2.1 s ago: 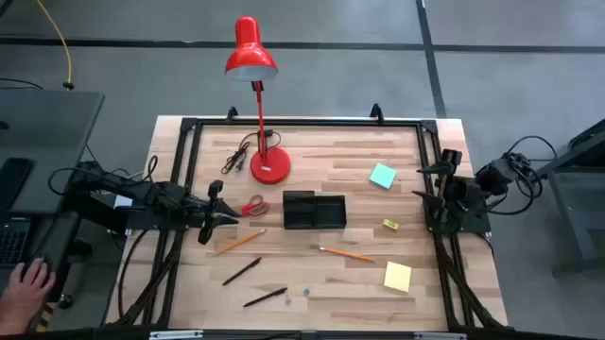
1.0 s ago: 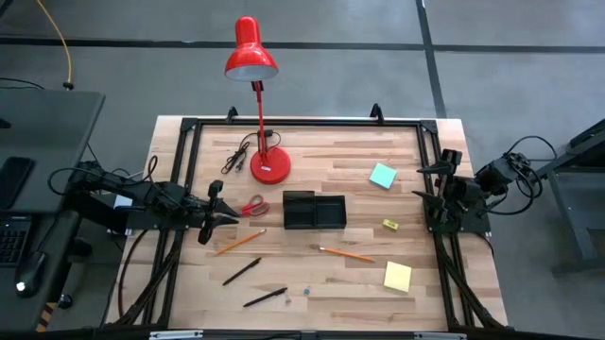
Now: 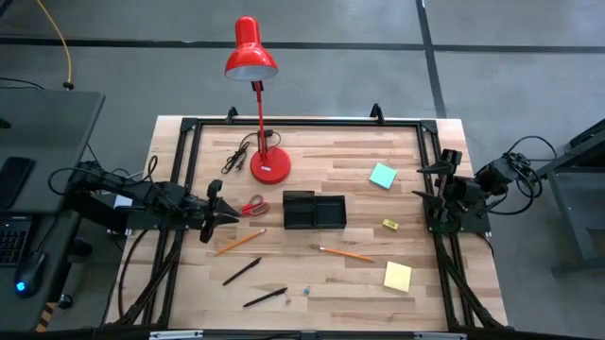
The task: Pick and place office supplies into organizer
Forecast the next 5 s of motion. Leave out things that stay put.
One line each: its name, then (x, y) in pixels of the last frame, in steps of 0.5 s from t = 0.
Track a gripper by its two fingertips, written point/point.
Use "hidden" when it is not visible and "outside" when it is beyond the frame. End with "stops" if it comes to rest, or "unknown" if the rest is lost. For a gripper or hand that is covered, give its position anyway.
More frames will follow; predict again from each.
robot's left gripper: (240, 217)/(239, 221) (235, 204)/(234, 209) (232, 195)/(231, 200) (221, 185)/(220, 190) (217, 178)/(216, 182) (217, 178)/(215, 182) (219, 177)/(216, 180) (221, 179)/(219, 183) (233, 189)/(231, 193) stops
robot's right gripper: (410, 192)/(414, 174) (408, 166)/(418, 150) (413, 150)/(426, 137) (414, 171)/(409, 163) (393, 210)/(385, 210) (388, 260)/(387, 257) (387, 291)/(392, 278) (389, 295)/(394, 281) (395, 294)/(400, 279) stops

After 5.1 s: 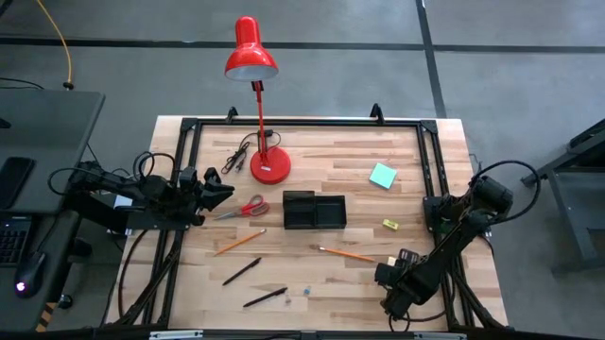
yellow sticky note pad: (399, 274) (399, 278) (400, 283) (400, 284) hidden hidden (399, 288) (397, 292) (394, 293) stops
robot's right gripper: (393, 290)/(397, 275) (393, 287)/(393, 286) (392, 296)/(392, 296) (385, 296)/(385, 296) (382, 300)/(388, 285) (388, 280)/(397, 261) (381, 282)/(394, 265) (385, 303)/(396, 281) (385, 303)/(395, 280) (382, 303)/(391, 279) (384, 307)/(391, 282)

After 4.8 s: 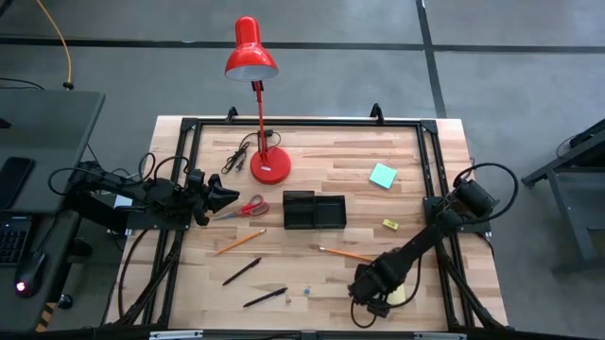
yellow sticky note pad: (391, 290) (391, 289) (390, 289) (391, 290) (395, 292) (405, 296) (405, 296) hidden (407, 296) (407, 296) hidden
robot's right gripper: (382, 305)/(389, 280) (386, 306)/(392, 280) (381, 300)/(387, 275) (382, 304)/(387, 279) (386, 301)/(389, 283) (384, 292)/(385, 285) (374, 305)/(382, 289) (387, 310)/(399, 295) (391, 306)/(402, 293) (397, 297)/(398, 295) (394, 294)/(394, 294)

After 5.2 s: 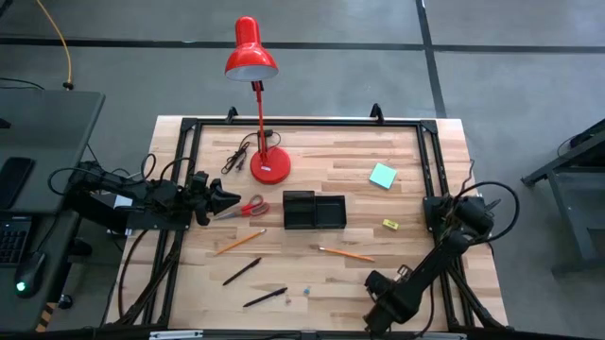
yellow sticky note pad: hidden (392, 284) hidden hidden hidden (360, 284) (360, 284) (360, 284) (355, 288) (348, 286) (347, 285)
robot's left gripper: (240, 199)/(240, 201) (241, 198)/(240, 201) (240, 206)/(239, 207) stops
robot's right gripper: (389, 292)/(389, 292) (377, 284)/(377, 284) (358, 271)/(358, 271) (355, 291)/(358, 284) (354, 310)/(359, 290) (355, 316)/(358, 296) (355, 310)/(357, 289) (361, 311)/(361, 291) (353, 298)/(353, 297) (343, 293)/(343, 293) (348, 291)/(348, 290)

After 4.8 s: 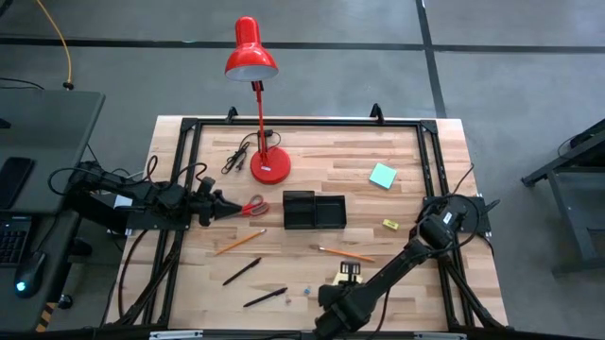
robot's left gripper: (241, 209)/(241, 211) (241, 209)/(241, 211) (241, 209)/(241, 211) (242, 203)/(242, 205) (242, 209)/(241, 211) (242, 224)/(241, 226) (269, 234)/(268, 238) (300, 266)/(299, 270) (306, 263)/(305, 268) (304, 269)/(302, 273) (314, 276)/(313, 281)
robot's right gripper: (347, 289)/(347, 289) (343, 297)/(346, 289) (343, 297)/(354, 282) (347, 306)/(357, 298) (351, 287)/(360, 288) (350, 294)/(360, 295) (367, 303)/(375, 302) (357, 311)/(362, 310) (353, 307)/(361, 305) (347, 288)/(354, 287) (345, 287)/(352, 286)

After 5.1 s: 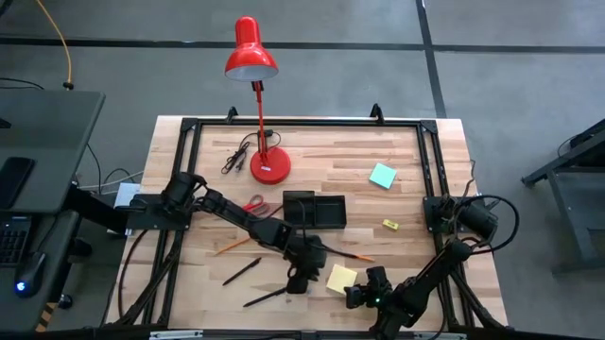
yellow sticky note pad: (341, 280) (339, 279) (336, 277) (335, 277) (336, 278) (340, 270) (346, 252) (339, 220) (334, 210) (331, 210) (329, 211)
robot's left gripper: (317, 277)/(315, 281) (317, 280)/(316, 284) (320, 280)/(319, 284) (320, 281)/(319, 285) (310, 292)/(308, 296) (320, 280)/(318, 285) (303, 241)/(301, 246) (272, 222)/(271, 226) (262, 209)/(261, 212) (256, 204)/(254, 207) (253, 206)/(250, 209)
robot's right gripper: (344, 287)/(352, 286) (342, 284)/(349, 284) (336, 282)/(344, 281) (338, 288)/(338, 288) (342, 287)/(343, 287) (344, 282)/(344, 282) (353, 261)/(353, 261) (346, 226)/(346, 226) (340, 209)/(340, 209) (339, 214)/(339, 214) (332, 215)/(332, 215)

